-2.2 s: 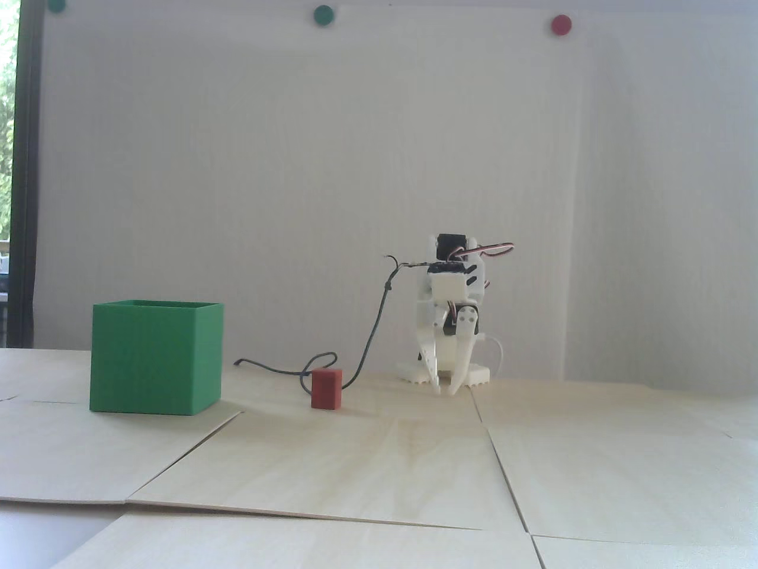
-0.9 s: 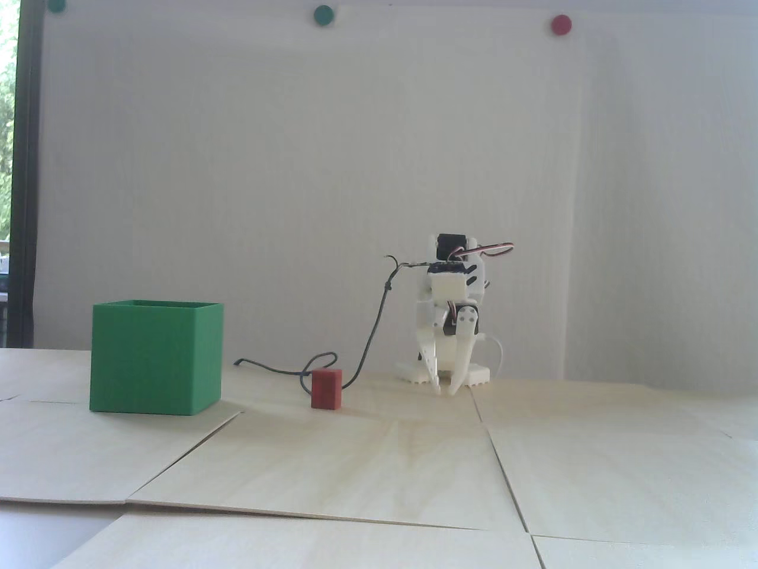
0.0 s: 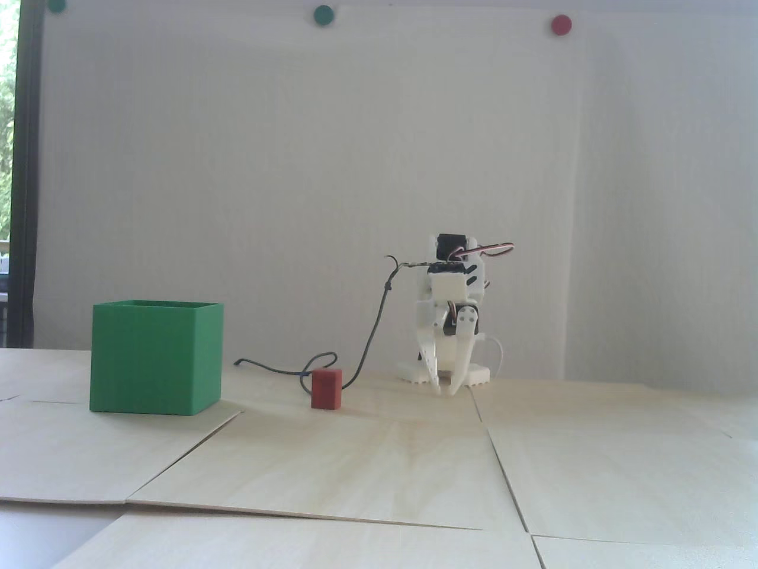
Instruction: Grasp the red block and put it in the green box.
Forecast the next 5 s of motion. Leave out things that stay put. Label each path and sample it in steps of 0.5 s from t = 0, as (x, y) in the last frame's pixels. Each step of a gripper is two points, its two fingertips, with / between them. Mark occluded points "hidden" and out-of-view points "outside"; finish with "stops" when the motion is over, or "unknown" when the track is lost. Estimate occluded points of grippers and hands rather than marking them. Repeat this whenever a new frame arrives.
gripper: (444, 385)/(444, 385) (430, 367)/(430, 367) (410, 306)/(410, 306) (368, 338)/(368, 338) (321, 349)/(321, 349) (331, 353)/(329, 360) (336, 371)/(334, 379) (329, 375)/(328, 382) (323, 378)/(323, 383) (322, 380)/(322, 385) (310, 383)/(310, 385)

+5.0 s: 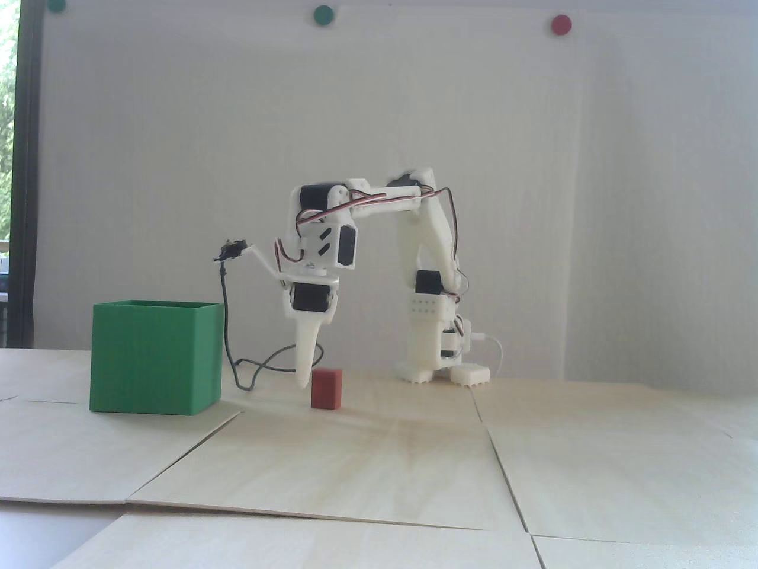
red block: (327, 389) (335, 389) (334, 375) (333, 361) (311, 335) (257, 294) (202, 252) (169, 228) hidden hidden hidden
gripper: (310, 383)/(310, 385) (345, 398)/(349, 405) (361, 402)/(366, 409) (360, 400)/(361, 403) (289, 312)/(288, 311) (224, 265)/(220, 262) (177, 219)/(175, 212) (165, 230)/(163, 222) (206, 271)/(205, 270) (263, 273)/(263, 273) (267, 228)/(267, 228)

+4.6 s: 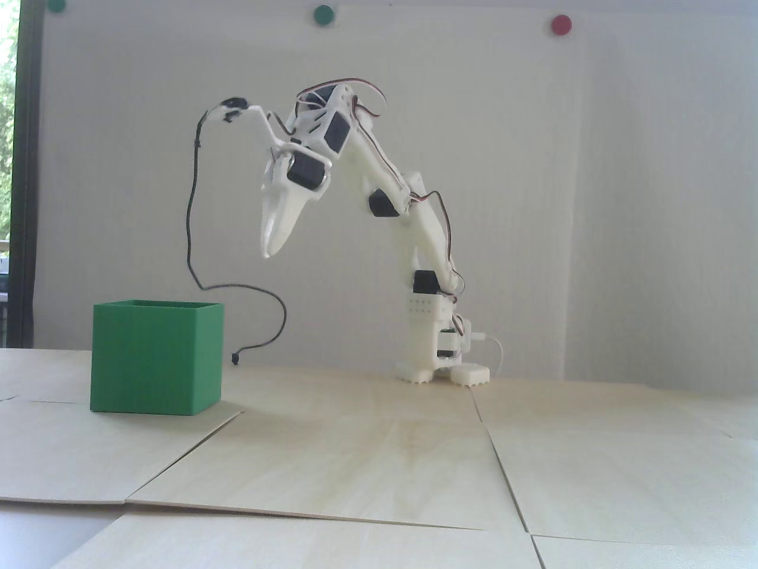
gripper: (264, 255)/(264, 255) (267, 227)/(267, 227) (290, 183)/(290, 183) (386, 174)/(386, 174) (439, 234)/(440, 234) (434, 324)/(434, 324) (432, 383)/(433, 383) stops

